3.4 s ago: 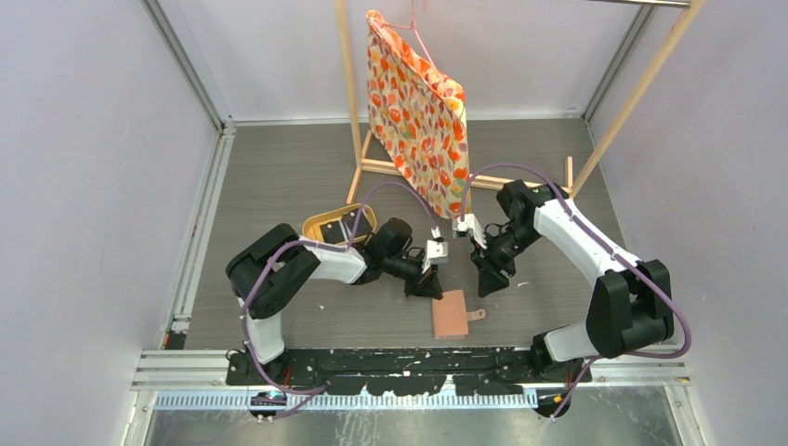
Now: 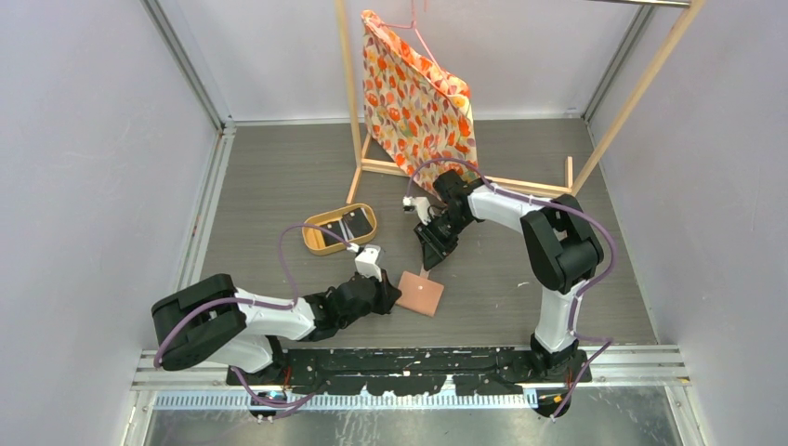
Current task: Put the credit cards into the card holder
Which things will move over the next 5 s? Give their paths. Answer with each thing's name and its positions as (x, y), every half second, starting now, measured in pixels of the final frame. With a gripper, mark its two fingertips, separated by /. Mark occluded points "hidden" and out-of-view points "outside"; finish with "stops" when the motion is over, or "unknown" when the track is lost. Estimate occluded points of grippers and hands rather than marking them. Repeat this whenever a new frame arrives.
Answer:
robot's left gripper: (399, 291)/(400, 291) (399, 291)/(400, 291) (399, 291)/(400, 291) (388, 294)/(399, 296) (378, 285)/(398, 290) (397, 283)/(407, 288) (408, 286)/(408, 286) stops
robot's right gripper: (426, 269)/(429, 265) (427, 268)/(429, 265) (427, 267)/(427, 267) (428, 265)/(428, 265) (426, 268)/(426, 268) (426, 269)/(426, 269) (428, 272)/(428, 272) (431, 285)/(431, 285) (431, 288)/(431, 288) stops

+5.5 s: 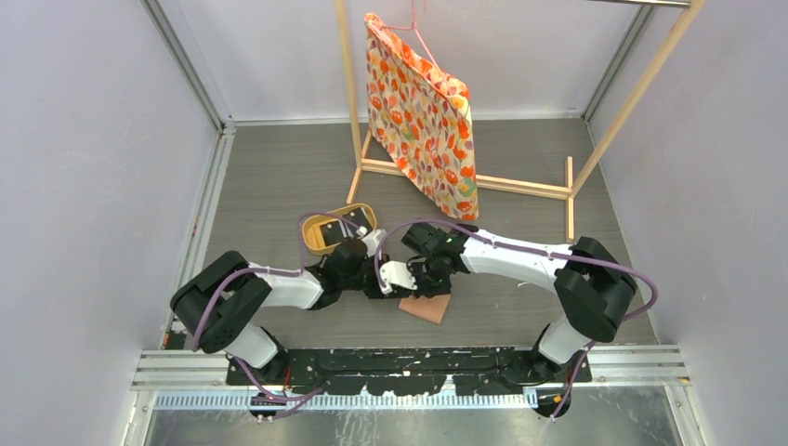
robot's right gripper: (428, 295)/(428, 295) (428, 297)/(428, 297) (428, 302)/(428, 302) (428, 308)/(428, 308) (429, 308)/(429, 308) (437, 317)/(435, 311) (433, 285)/(436, 271) (434, 288)/(438, 278) stops

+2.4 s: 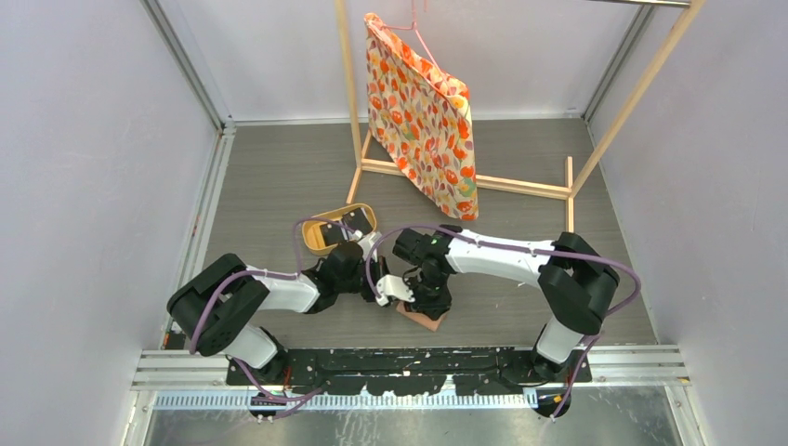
robot's right gripper: (434, 318)/(433, 314) (436, 287)/(437, 272) (433, 288)/(438, 276) (434, 286)/(436, 281) (433, 282)/(435, 279) (434, 283)/(435, 282) (434, 284)/(435, 282) (434, 284)/(434, 284) (428, 291)/(428, 291) (428, 299)/(428, 299) (428, 301)/(428, 301)

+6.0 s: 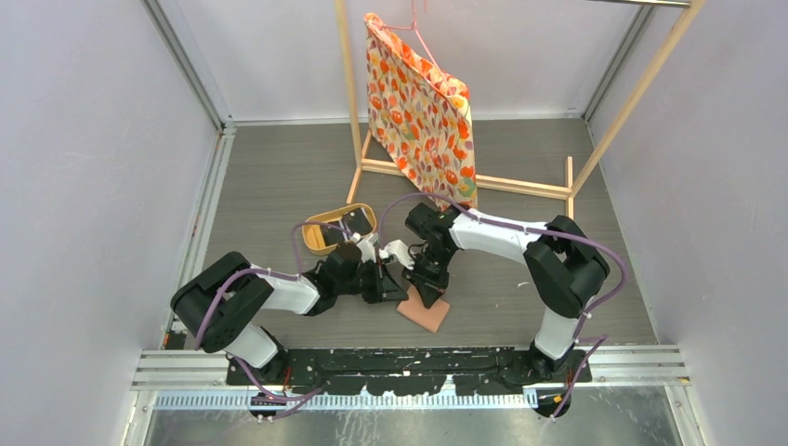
robot's right gripper: (427, 305)/(427, 305) (427, 306)/(427, 306) (428, 306)/(428, 305) (435, 286)/(440, 272) (433, 290)/(439, 279) (434, 287)/(437, 283) (435, 287)/(436, 286) (434, 287)/(434, 287) (430, 297)/(430, 297) (429, 300)/(429, 300) (428, 303)/(428, 303)

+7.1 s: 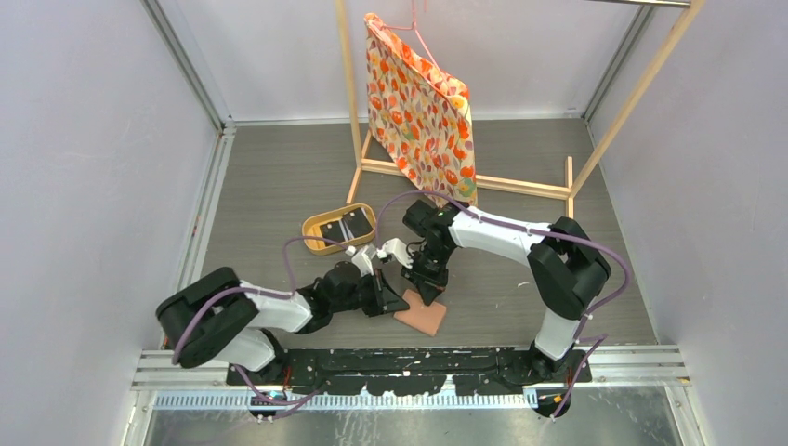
robot's left gripper: (407, 304)/(408, 304) (414, 302)/(414, 302) (414, 303)/(414, 303) (413, 303)/(414, 303) (410, 304)/(411, 304) (408, 305)/(410, 305) (405, 301)/(409, 299) (379, 296)/(398, 301) (385, 294)/(403, 306) (410, 306)/(411, 307) (397, 302)/(398, 302)
robot's right gripper: (427, 303)/(427, 303) (427, 303)/(427, 303) (426, 309)/(426, 309) (426, 310)/(426, 310) (423, 311)/(423, 311) (423, 311)/(423, 311) (429, 312)/(429, 305) (432, 297)/(433, 276) stops

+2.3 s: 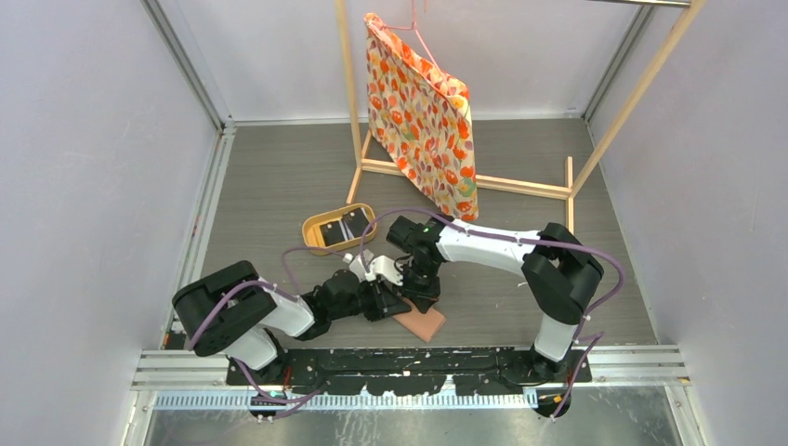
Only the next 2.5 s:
robot's left gripper: (409, 305)/(410, 305) (407, 302)/(410, 300) (395, 300)/(401, 300) (374, 295)/(397, 308) (407, 299)/(414, 305) (406, 304)/(406, 304)
robot's right gripper: (423, 311)/(423, 311) (428, 311)/(428, 309) (430, 300)/(431, 288) (435, 304)/(431, 274) (441, 299)/(440, 273) (439, 299)/(440, 279)

